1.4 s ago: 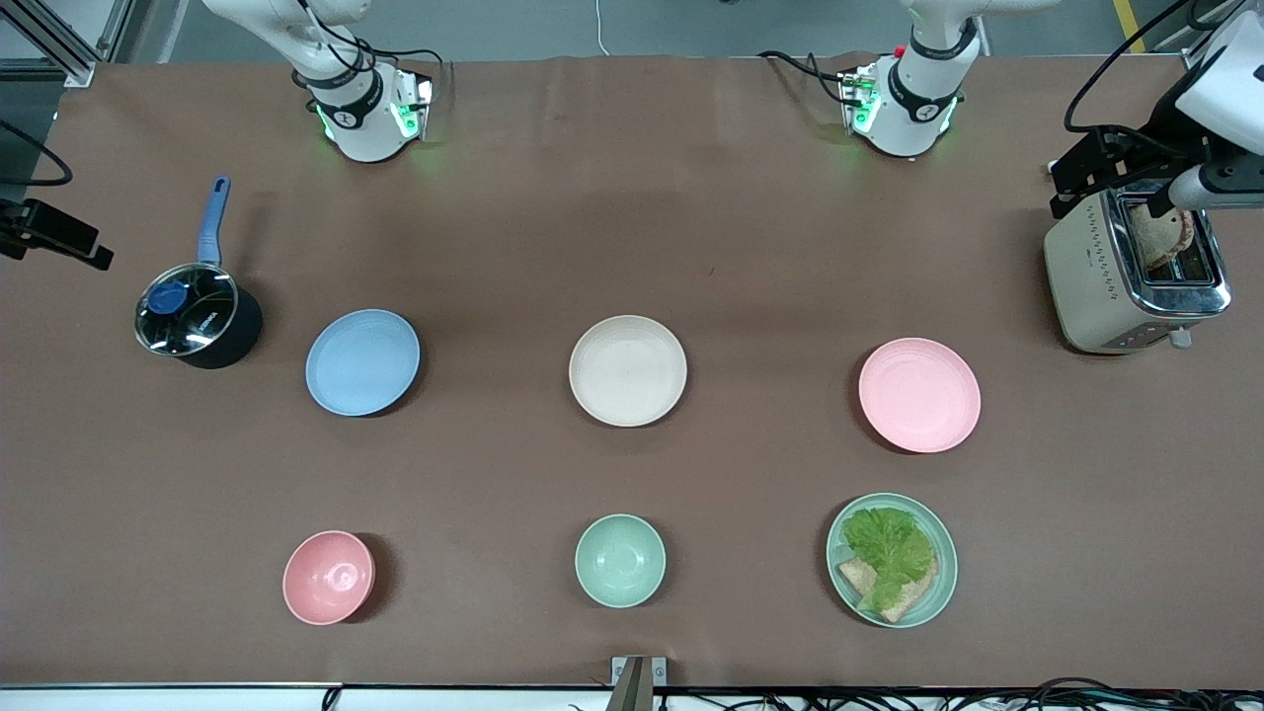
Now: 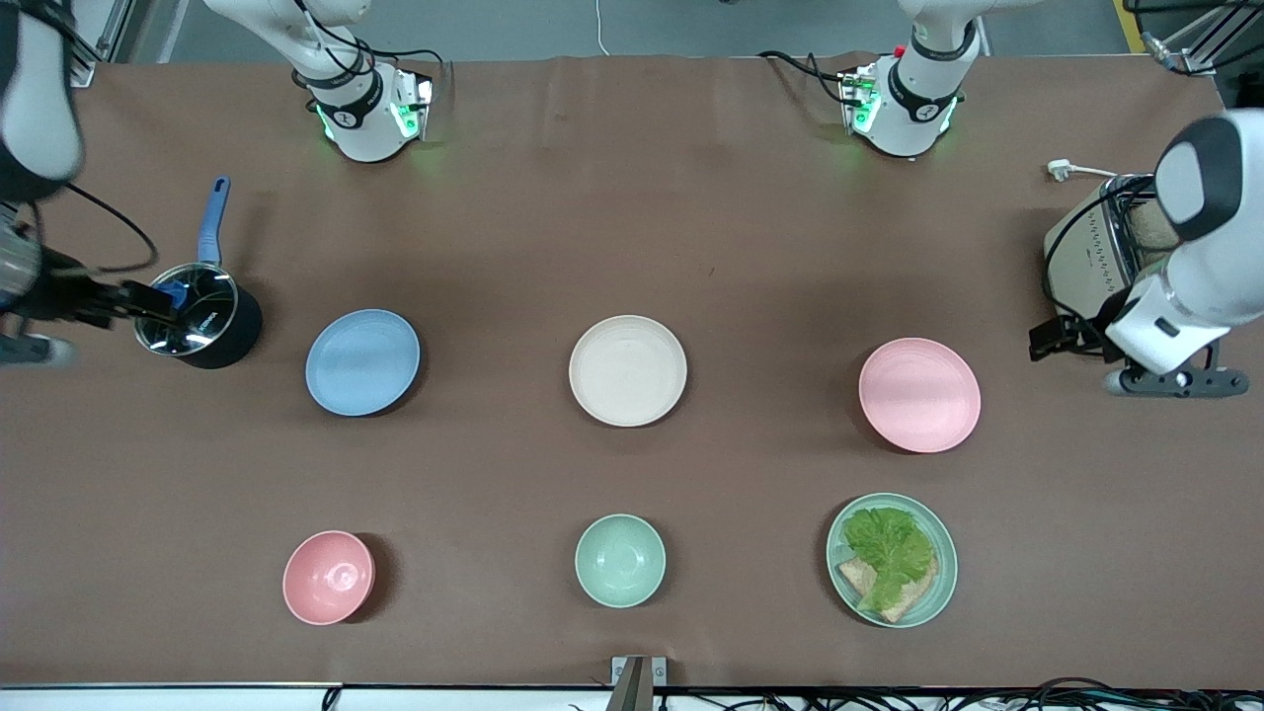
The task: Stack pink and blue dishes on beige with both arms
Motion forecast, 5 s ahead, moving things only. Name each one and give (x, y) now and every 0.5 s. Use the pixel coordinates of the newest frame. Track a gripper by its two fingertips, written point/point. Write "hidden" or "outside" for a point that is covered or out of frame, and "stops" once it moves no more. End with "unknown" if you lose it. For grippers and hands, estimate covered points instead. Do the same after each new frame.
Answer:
pink plate: (918, 395) (918, 395) (918, 395) (918, 399) (866, 395) (721, 363) (655, 366) (636, 366) stops
blue plate: (363, 361) (363, 361) (363, 361) (363, 361) (363, 361) (367, 363) (312, 356) (359, 361) (494, 357) (599, 355) (628, 359)
robot's left gripper: (1033, 356)/(1100, 358) (994, 388)/(1044, 394) (962, 402)/(997, 406) (969, 407)/(972, 408) (929, 409)/(931, 410) (776, 367)/(779, 368) (706, 366)/(709, 366) (690, 360)/(694, 360) (700, 400)/(739, 398) (865, 432)/(937, 425) (1007, 339)/(1098, 342)
robot's right gripper: (118, 324)/(182, 322) (227, 381)/(276, 370) (265, 390)/(307, 376) (290, 390)/(324, 377) (311, 383)/(329, 376) (322, 377)/(325, 375) (267, 370)/(269, 369) (291, 367)/(294, 367) (438, 374)/(442, 374) (553, 351)/(556, 351) (580, 360)/(583, 360)

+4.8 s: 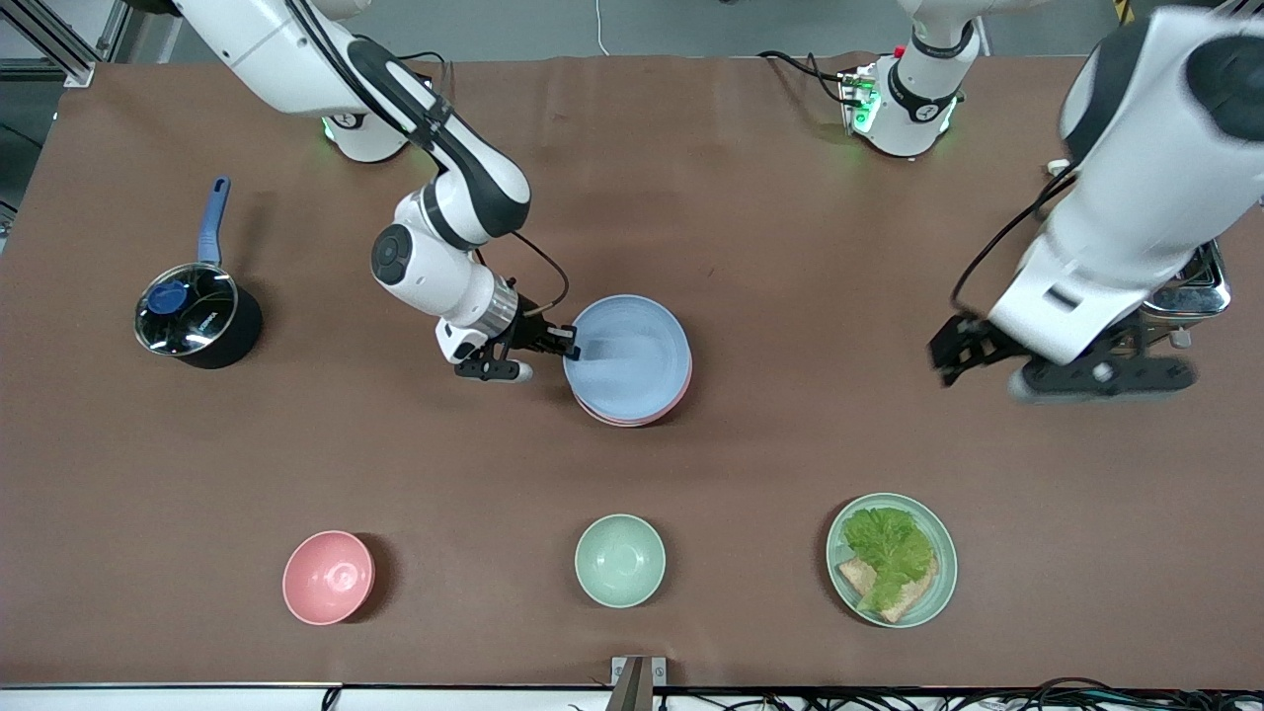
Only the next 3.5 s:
robot's left gripper: (949, 378)/(1034, 377) (1062, 277)/(1157, 279) (1087, 245)/(1181, 246) (1083, 242)/(1176, 244) (1082, 242)/(1175, 244) (1077, 241)/(1169, 244) (1056, 239)/(1143, 244) (1058, 236)/(1145, 241)
robot's right gripper: (574, 356)/(577, 356) (580, 358)/(584, 359) (577, 356)/(584, 356) (547, 370)/(583, 372) (416, 395)/(467, 396) (184, 351)/(249, 363) (47, 246)/(122, 261) (7, 226)/(87, 241)

